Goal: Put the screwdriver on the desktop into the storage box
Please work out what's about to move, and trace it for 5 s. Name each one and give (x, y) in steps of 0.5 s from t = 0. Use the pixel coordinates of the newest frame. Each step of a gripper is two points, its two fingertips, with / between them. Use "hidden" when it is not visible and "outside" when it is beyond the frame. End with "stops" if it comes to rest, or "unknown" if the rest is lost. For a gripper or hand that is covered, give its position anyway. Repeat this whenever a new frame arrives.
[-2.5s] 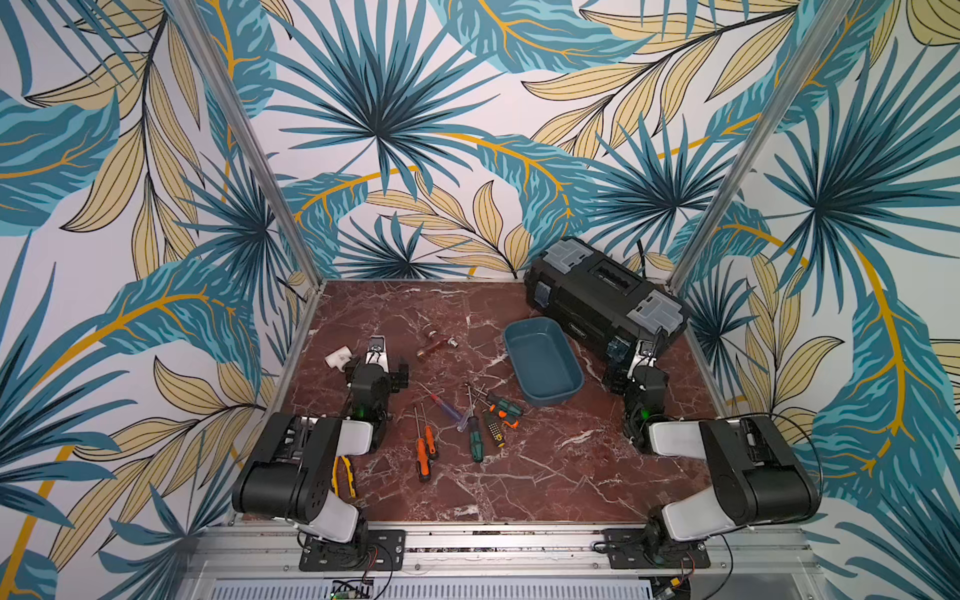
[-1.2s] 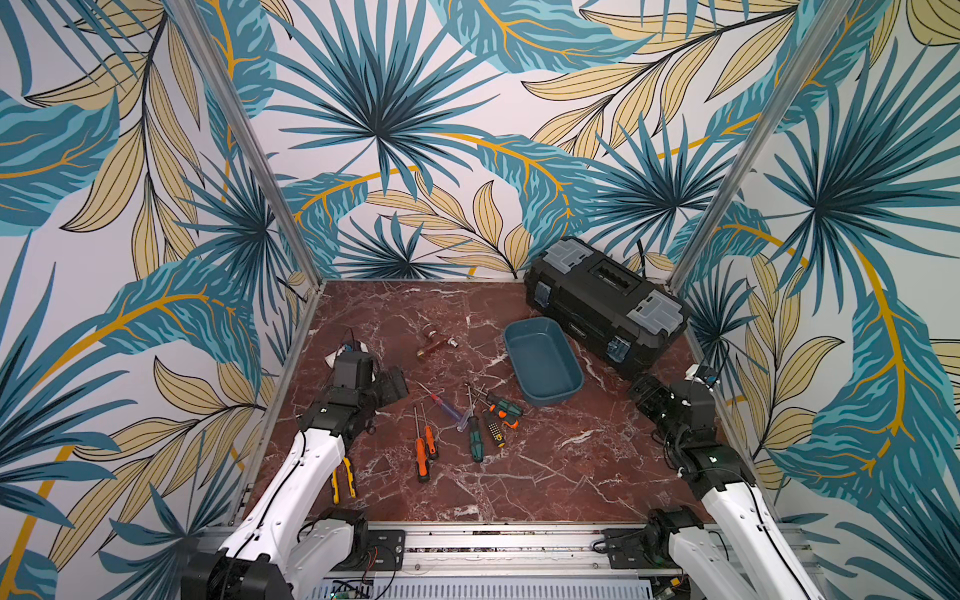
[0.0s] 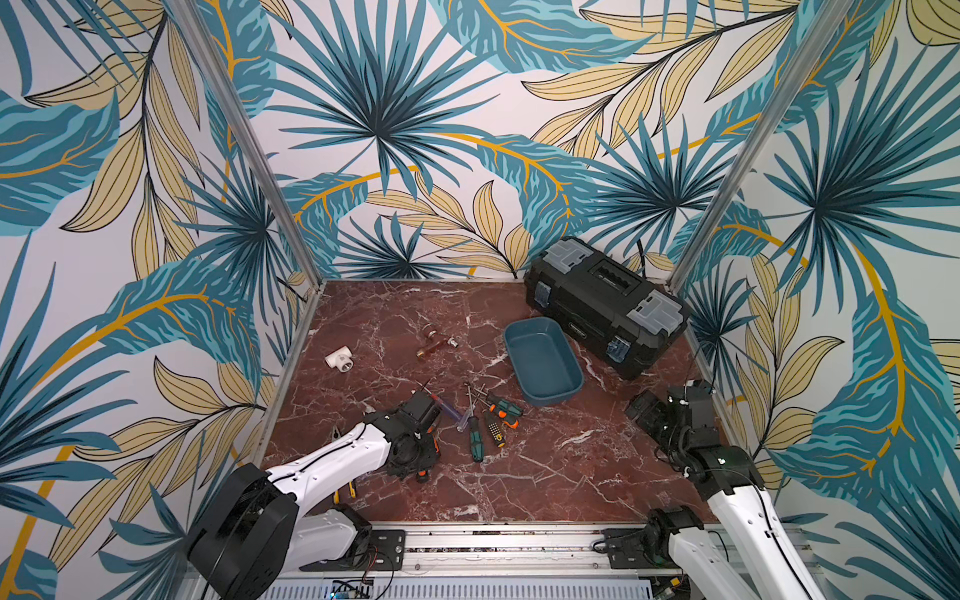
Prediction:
orange and black screwdriver: (422, 449) hidden hidden hidden (537, 374) stops
left gripper: (411, 465)/(434, 462) (410, 454)/(418, 454) (521, 384)/(528, 382) (540, 379)/(547, 378) (536, 382)/(550, 380) (524, 361)/(541, 358) (453, 379)/(471, 376) (402, 427)/(420, 424) (401, 436)/(418, 432) stops
right gripper: (629, 406)/(641, 394) (629, 409)/(641, 397) (630, 409)/(642, 397) (638, 411)/(650, 399) (643, 409)/(655, 397) (616, 394)/(628, 382) (535, 384)/(545, 369) (471, 426)/(489, 429) (466, 435)/(486, 436) stops

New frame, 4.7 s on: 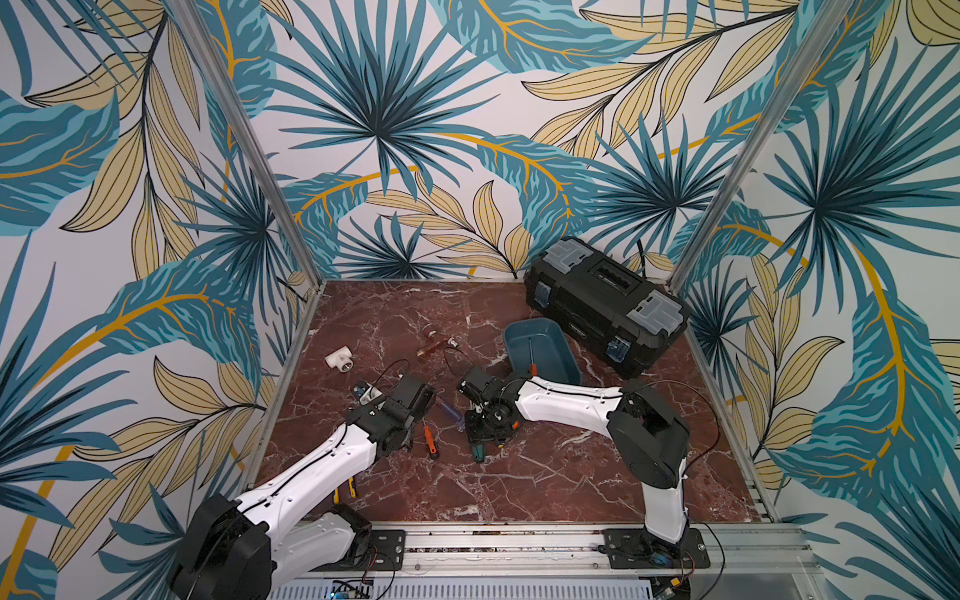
large green-handled screwdriver: (475, 432) (471, 442) (467, 452) (462, 462) (467, 460) hidden hidden hidden (549, 369) stops
blue and red screwdriver: (444, 405) (439, 409) (434, 413) stops
left gripper: (401, 436)/(418, 432) (395, 443)/(412, 438) (388, 450)/(407, 445) (382, 457)/(401, 451) (365, 474)/(383, 468) (364, 475)/(382, 469) (377, 462)/(395, 457) (397, 443)/(415, 438) (410, 431)/(430, 425) (415, 433)/(436, 427) (416, 437)/(437, 431)
right gripper: (466, 435)/(487, 436) (463, 441)/(482, 441) (459, 448)/(478, 445) (456, 454)/(473, 450) (460, 470)/(475, 462) (462, 467)/(472, 460) (493, 425)/(504, 420) (538, 372)/(550, 370) (541, 370)/(556, 368) (541, 371)/(560, 373) (547, 394)/(562, 400)

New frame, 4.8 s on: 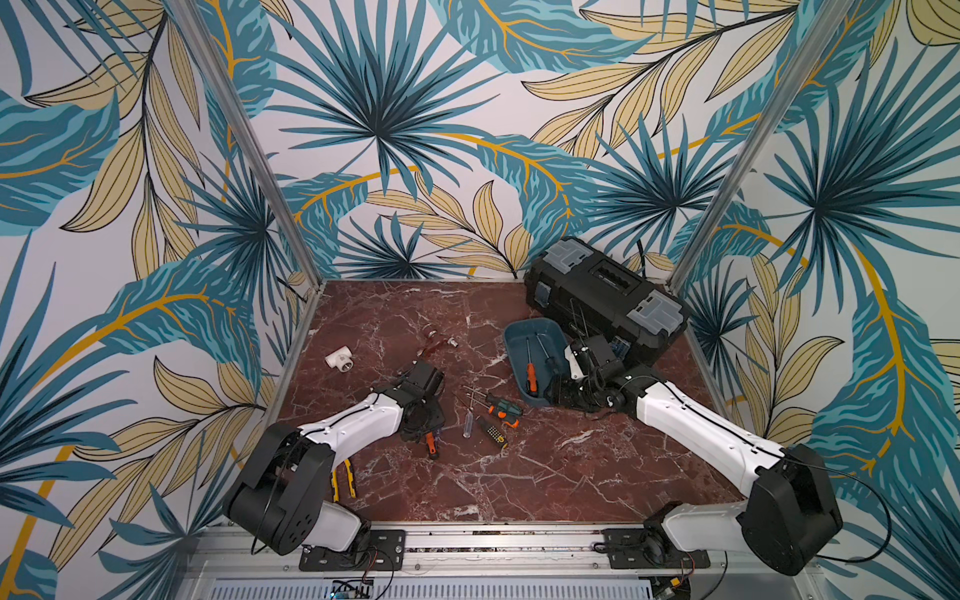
orange screwdriver: (429, 435) (429, 440) (430, 441) (427, 442) hidden hidden hidden (522, 369) (519, 367) hidden (519, 367)
left gripper: (417, 436)/(438, 430) (416, 439)/(437, 433) (418, 453)/(439, 447) (426, 449)/(435, 448) (470, 397)/(479, 394) (541, 375)/(550, 372) (529, 376)/(539, 374) (514, 374)/(532, 370) (426, 399)/(444, 394) (402, 432)/(420, 426) (400, 438)/(418, 432)
right gripper: (547, 396)/(562, 402) (546, 391)/(562, 397) (546, 391)/(562, 397) (548, 391)/(564, 397) (557, 391)/(572, 398) (582, 402)/(596, 411) (588, 407)/(601, 416) (577, 403)/(591, 411) (511, 399)/(529, 403) (488, 426)/(506, 421) (482, 437)/(501, 429)

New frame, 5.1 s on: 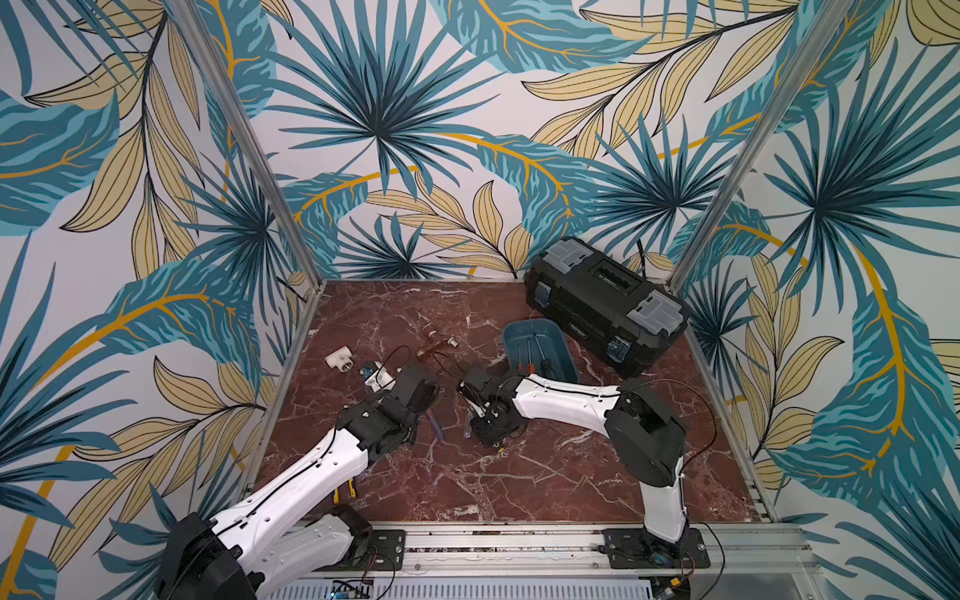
black and yellow screwdriver: (490, 427) (489, 427) hidden hidden (540, 372) stops
left gripper: (401, 438)/(418, 432) (399, 439)/(417, 433) (396, 439)/(414, 433) (408, 433)/(426, 427) (421, 427)/(439, 421) (425, 427)/(444, 421) (426, 428)/(445, 422) (428, 430)/(443, 424) (446, 421)/(455, 418) (518, 389)/(526, 386) (528, 387)/(536, 384)
right gripper: (482, 438)/(501, 430) (486, 435)/(495, 429) (495, 415)/(504, 411) (533, 371)/(542, 369) (535, 376)/(546, 374) (535, 376)/(553, 374) (546, 381)/(562, 385) (546, 388)/(562, 394) (548, 389)/(564, 395) (565, 392)/(580, 400) (571, 394)/(586, 402)

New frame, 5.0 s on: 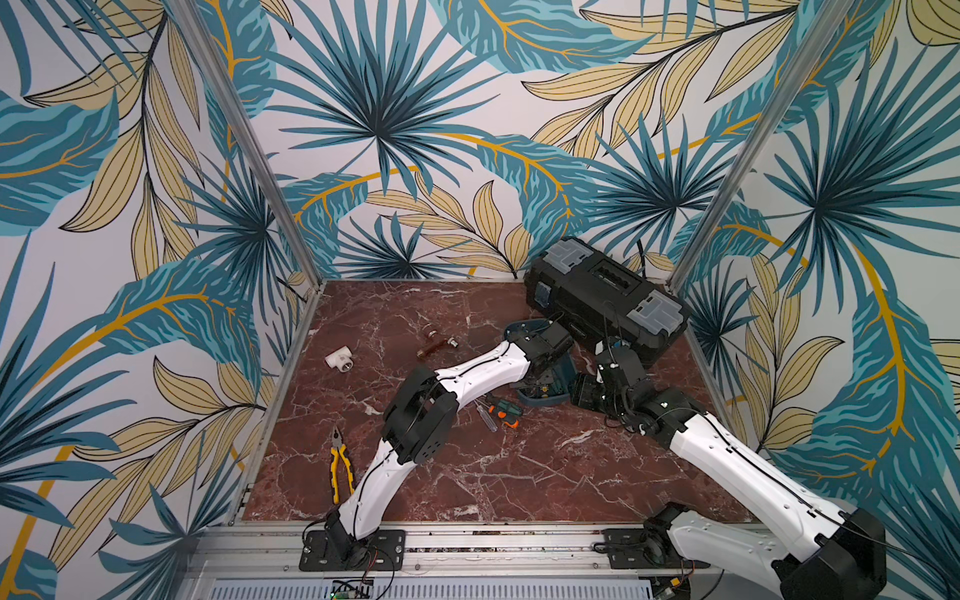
left gripper: (528, 387)/(535, 384) (528, 381)/(542, 377) (505, 381)/(521, 377) (444, 400)/(461, 395) (417, 417)/(434, 412) (403, 430)/(421, 424) (397, 433)/(415, 427) stops
right gripper: (571, 394)/(586, 402) (571, 394)/(586, 402) (567, 392)/(582, 400) (542, 390)/(558, 396) (501, 394)/(519, 397) (484, 403)/(502, 402) (475, 415)/(494, 411) (475, 421)/(492, 416) (476, 425)/(488, 420) (471, 417)/(479, 413) (483, 394)/(491, 392)

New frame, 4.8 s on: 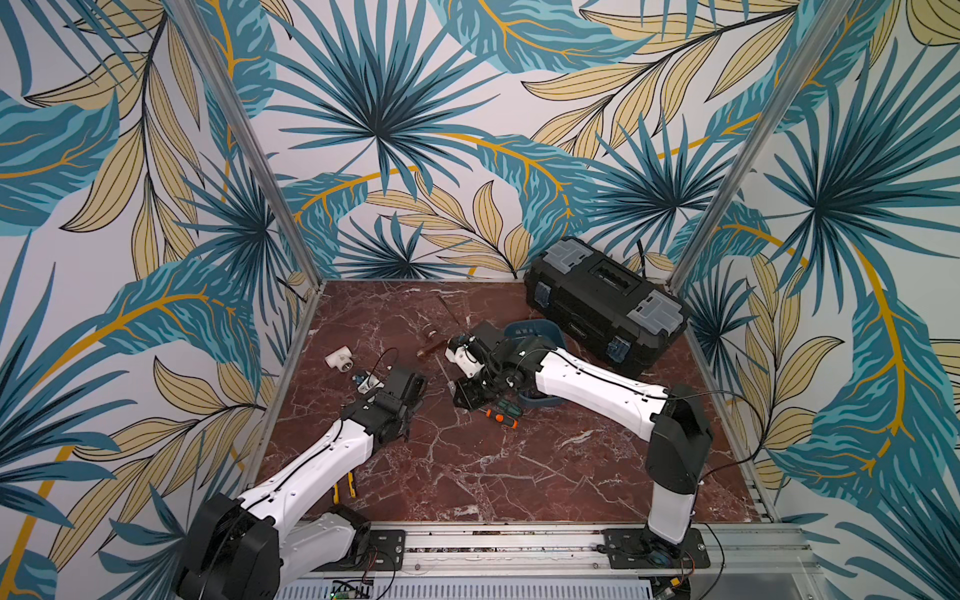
right gripper: (463, 405)/(471, 402) (523, 372)/(531, 371) (530, 382)/(538, 379) (508, 384)/(523, 379) (494, 414)/(507, 405) (493, 415)/(507, 406) (491, 420)/(505, 410) (491, 424)/(505, 413) (491, 427)/(503, 417) (487, 433)/(497, 426) (478, 432)/(487, 426)

